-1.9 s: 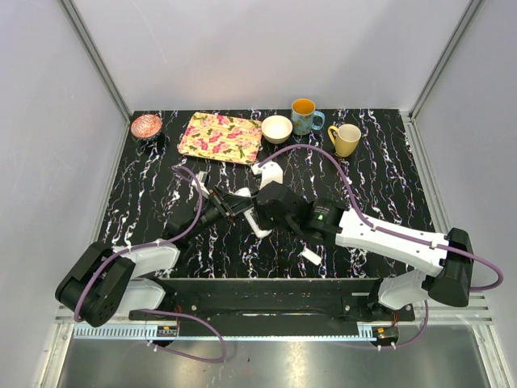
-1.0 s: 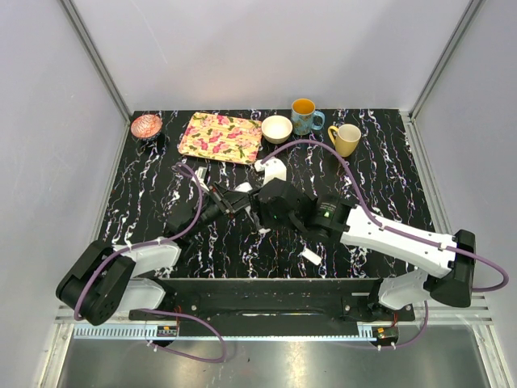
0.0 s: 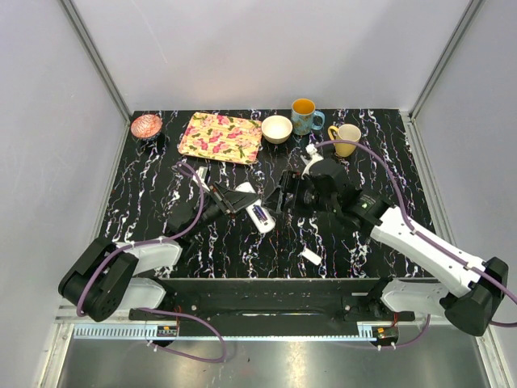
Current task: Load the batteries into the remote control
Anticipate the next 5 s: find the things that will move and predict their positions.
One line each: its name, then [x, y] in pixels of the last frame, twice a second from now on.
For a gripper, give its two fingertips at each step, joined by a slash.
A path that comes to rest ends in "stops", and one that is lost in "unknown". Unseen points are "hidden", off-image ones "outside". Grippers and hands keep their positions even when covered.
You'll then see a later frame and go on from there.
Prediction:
right gripper: [263, 202]/[271, 209] [256, 204]/[264, 209] [254, 204]/[263, 209] [254, 204]/[263, 209] [254, 205]/[262, 209] [254, 206]/[262, 210] [254, 206]/[262, 211] [253, 204]/[261, 209] [252, 202]/[260, 207] [263, 204]/[271, 208] [295, 218]/[300, 224]

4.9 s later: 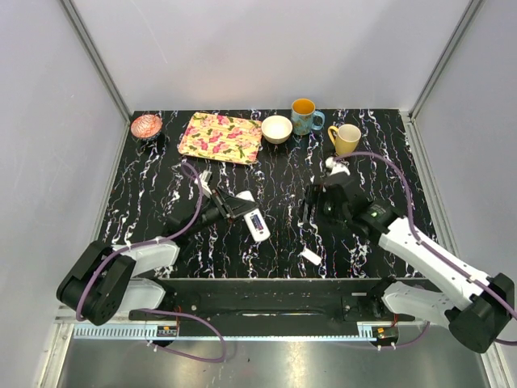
white remote control: [253, 216] [250, 220] [251, 219] [254, 215] [253, 214] [252, 214] [252, 216] [248, 225] [245, 230] [244, 233] [244, 234]
left gripper: [258, 205]/[249, 211] [256, 209]/[246, 215] [257, 208]/[247, 214] [259, 204]/[249, 210] [259, 203]/[249, 210] [259, 202]/[248, 209] [258, 204]/[248, 211] [254, 214]/[244, 221] [252, 219]/[241, 225] [251, 222]/[240, 228] [250, 224]/[240, 230]
right gripper: [301, 220]/[305, 226] [270, 210]/[279, 217] [259, 209]/[268, 214] [255, 213]/[263, 217] [255, 212]/[263, 217] [253, 212]/[261, 217] [269, 207]/[278, 214] [295, 232]/[305, 239] [302, 253]/[318, 254] [304, 259]/[320, 264] [292, 252]/[309, 256]

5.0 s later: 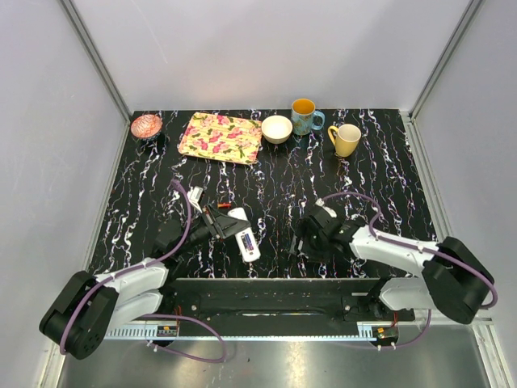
white battery cover: [306, 248] hidden [305, 241] hidden [303, 241] [301, 240] [297, 235] [293, 228] [291, 226] hidden hidden
right gripper: [292, 252]/[309, 257] [280, 242]/[298, 247] [290, 243]/[307, 249] [288, 237]/[308, 248] [287, 235]/[310, 246] [286, 236]/[309, 243] [283, 236]/[303, 235] [276, 235]/[293, 229] [272, 224]/[290, 225] [269, 229]/[289, 231] [275, 230]/[292, 232]

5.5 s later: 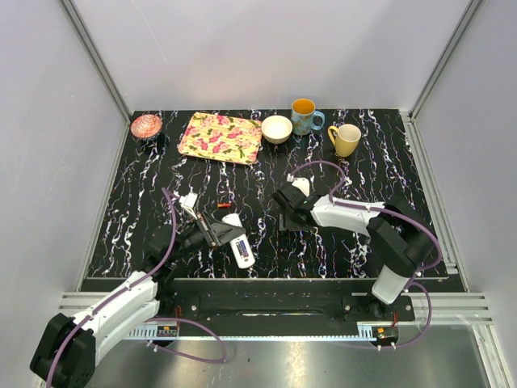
right gripper: [282, 230]/[297, 230] [278, 233]/[293, 229] [270, 230]/[283, 233] [266, 227]/[278, 235] [266, 219]/[281, 222] [265, 218]/[284, 224] [266, 221]/[287, 232] [269, 228]/[287, 230] [269, 228]/[286, 229] [268, 221]/[287, 227] [274, 226]/[288, 228]

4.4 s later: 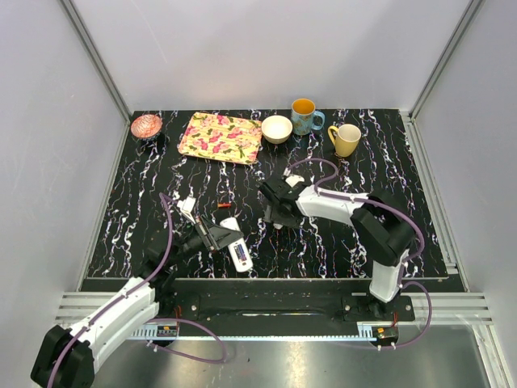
white remote control: [236, 244] [236, 245] [236, 245] [237, 244] [241, 236] [245, 229] [249, 224] [251, 222] [253, 223] stops
left gripper: [243, 234]/[232, 240] [243, 234]/[232, 240] [243, 234]/[232, 240] [244, 233]/[233, 239] [247, 226]/[237, 232] [251, 218]/[241, 224] [253, 212]/[244, 219] [254, 210]/[246, 217] [255, 211]/[247, 218] stops
right gripper: [267, 221]/[287, 226] [273, 226]/[288, 228] [278, 230]/[289, 230] [279, 231]/[289, 231] [278, 236]/[288, 236] [277, 241]/[286, 241] [275, 246]/[283, 246] [270, 248]/[279, 246] [268, 247]/[277, 244] [265, 245]/[275, 242] [265, 244]/[274, 240]

